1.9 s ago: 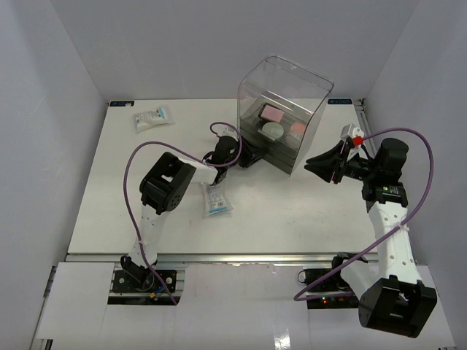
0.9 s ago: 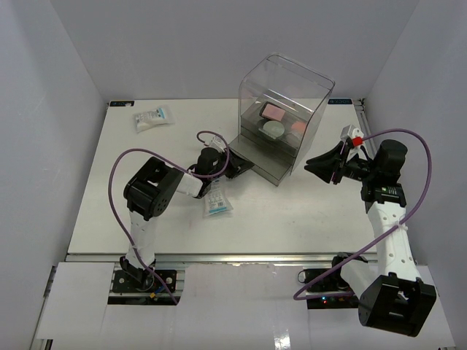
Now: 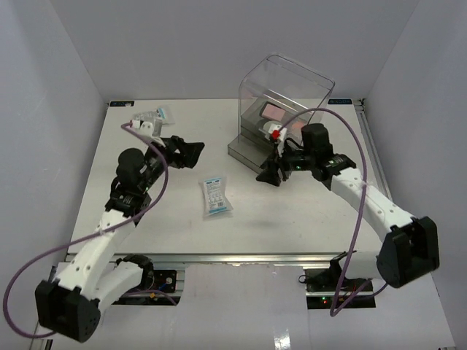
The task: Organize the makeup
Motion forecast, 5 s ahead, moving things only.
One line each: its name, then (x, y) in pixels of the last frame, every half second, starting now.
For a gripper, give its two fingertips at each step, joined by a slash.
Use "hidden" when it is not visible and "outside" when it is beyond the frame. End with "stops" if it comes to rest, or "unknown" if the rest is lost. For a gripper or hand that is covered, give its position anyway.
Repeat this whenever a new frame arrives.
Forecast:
smoky gray organizer drawer: (262, 157) (262, 157) (262, 157) (262, 157) (262, 157) (262, 157) (262, 157) (261, 160) (259, 163) (257, 166) (257, 167)
white packet with blue label: (216, 196) (217, 195) (219, 194) (220, 193) hidden hidden hidden hidden (263, 173) (260, 175) (260, 175)
robot's left gripper: (183, 140)/(203, 144) (146, 162)/(172, 166) stops
robot's right gripper: (255, 177)/(260, 166) (215, 185)/(225, 178) (209, 193)/(211, 192) (222, 177)/(223, 175) (250, 147)/(251, 145) (261, 151)/(261, 149) (264, 155)/(264, 154) (264, 164)/(264, 162) (256, 172)/(256, 170) stops

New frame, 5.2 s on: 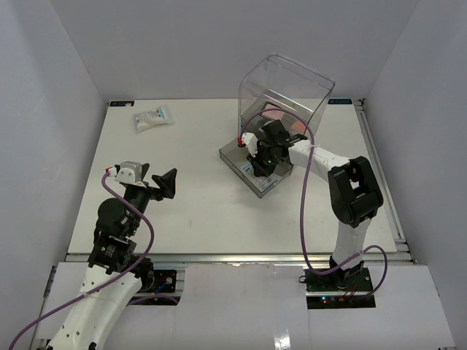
white packet with blue label: (153, 118) (153, 118) (153, 118) (153, 118) (153, 118) (153, 118) (162, 118) (185, 118) (228, 137) (247, 145) (252, 148)
robot's left gripper: (149, 163)/(175, 168) (150, 163)/(175, 168) (151, 164)/(177, 168) (164, 159)/(186, 160) (155, 141)/(165, 123) (148, 129)/(152, 113) (151, 123)/(151, 120) (166, 122)/(167, 121) (223, 140)/(224, 139) (239, 151)/(240, 150) (245, 147)/(245, 146)
robot's right gripper: (255, 175)/(256, 174) (254, 181)/(257, 175) (258, 170)/(264, 158) (259, 175)/(263, 163) (270, 183)/(272, 169) (272, 184)/(274, 169) (273, 182)/(276, 168) (276, 181)/(279, 167) (280, 180)/(284, 166) stops

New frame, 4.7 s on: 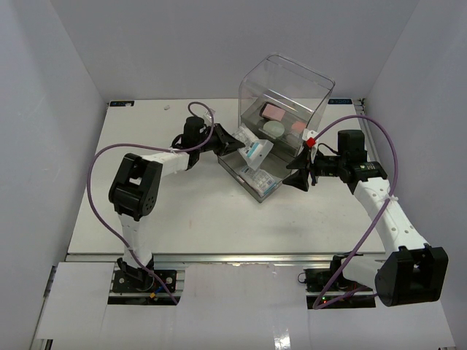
white packet with blue label: (251, 146) (253, 150) (254, 151) (255, 152) (257, 152) (255, 152) (251, 153) (253, 155) (253, 156) stops
robot's left gripper: (243, 146)/(244, 145) (245, 151)/(246, 150) (247, 154)/(248, 153) (245, 156)/(248, 154) (243, 158)/(250, 152) (239, 151)/(247, 146) (192, 157)/(209, 163) (172, 162)/(195, 171) stops
robot's right gripper: (282, 180)/(286, 167) (282, 180)/(286, 167) (282, 180)/(286, 167) (282, 180)/(286, 167) (282, 180)/(286, 167) (278, 179)/(283, 167) (253, 149)/(260, 140) (255, 156)/(262, 148) (254, 153)/(261, 144) (243, 142)/(250, 133) (241, 154)/(245, 148)

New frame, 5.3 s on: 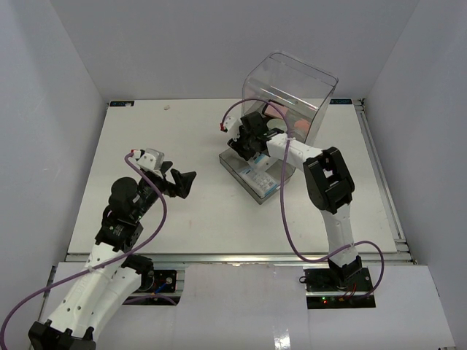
smoky gray organizer drawer: (258, 171) (258, 171) (258, 171) (258, 171) (258, 171) (258, 171) (259, 170) (263, 168) (267, 167) (270, 166) (272, 166)
white packet with blue label: (259, 181) (259, 181) (259, 181) (259, 181) (259, 181) (259, 181) (260, 180) (263, 178) (267, 176) (272, 175) (273, 174)
robot's left gripper: (173, 162)/(195, 172) (180, 165)/(200, 172) (206, 179)/(216, 174) (227, 174)/(237, 165) (231, 175)/(240, 167) (235, 174)/(238, 171) (236, 174)/(238, 172) (238, 175)/(240, 172) (243, 175)/(244, 172) (246, 175)/(248, 171) (246, 173)/(248, 169)
robot's right gripper: (240, 156)/(244, 149) (240, 147)/(247, 135) (270, 168)/(275, 156) (275, 166)/(280, 153) (278, 165)/(283, 152) (280, 164)/(285, 151) (281, 165)/(286, 152) (283, 164)/(288, 151) stops

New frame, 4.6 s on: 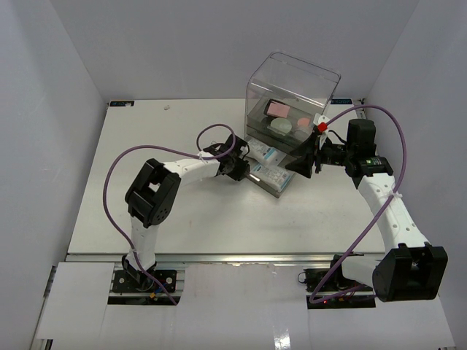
smoky gray organizer drawer: (271, 166) (272, 166) (273, 165) (276, 164) (279, 164) stops
white packet with blue label: (272, 175) (273, 174) (275, 173) (278, 172) (281, 171) (283, 170) stops
white packet with blue label: (264, 152) (266, 152) (267, 152) (269, 152) (271, 151) (274, 150) stops
robot's left gripper: (246, 175)/(248, 171) (246, 173)/(248, 169) (249, 172)/(251, 168) (253, 173)/(254, 170) (258, 173)/(259, 170) (259, 173)/(261, 170) (260, 170)/(262, 167) stops
robot's right gripper: (285, 165)/(290, 152) (285, 165)/(290, 152) (285, 165)/(290, 152) (285, 165)/(290, 152) (285, 165)/(290, 152) (287, 162)/(293, 150) (297, 143)/(308, 134) (319, 109)/(335, 109) (334, 96)/(348, 99) (337, 91)/(345, 93) (340, 92)/(340, 92)

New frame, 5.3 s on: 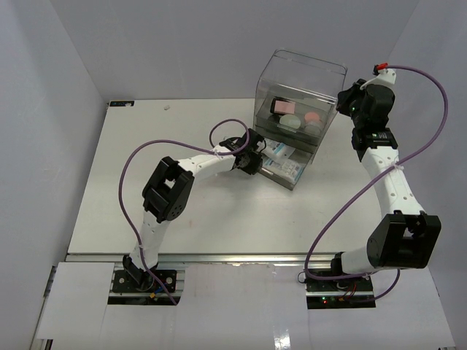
clear acrylic makeup organizer: (298, 104) (296, 106) (295, 107) (292, 111) stops
white packet with blue label: (274, 150) (273, 152) (271, 153) (269, 157) (267, 158) (266, 159) stops
robot's left gripper: (258, 168)/(260, 165) (260, 165)/(262, 162) (263, 164)/(265, 161) (257, 168)/(267, 154) (249, 160)/(261, 152) (215, 146)/(232, 146) (188, 169)/(208, 176) (181, 172)/(203, 181) stops
robot's right gripper: (339, 94)/(339, 94) (337, 97)/(337, 97) (336, 99)/(336, 99) (335, 99)/(335, 99) (323, 103)/(338, 105) (321, 112)/(338, 104) (274, 170)/(276, 167) (276, 164)/(277, 163) (268, 164)/(269, 162) (264, 163)/(264, 160) (264, 165)/(264, 161)

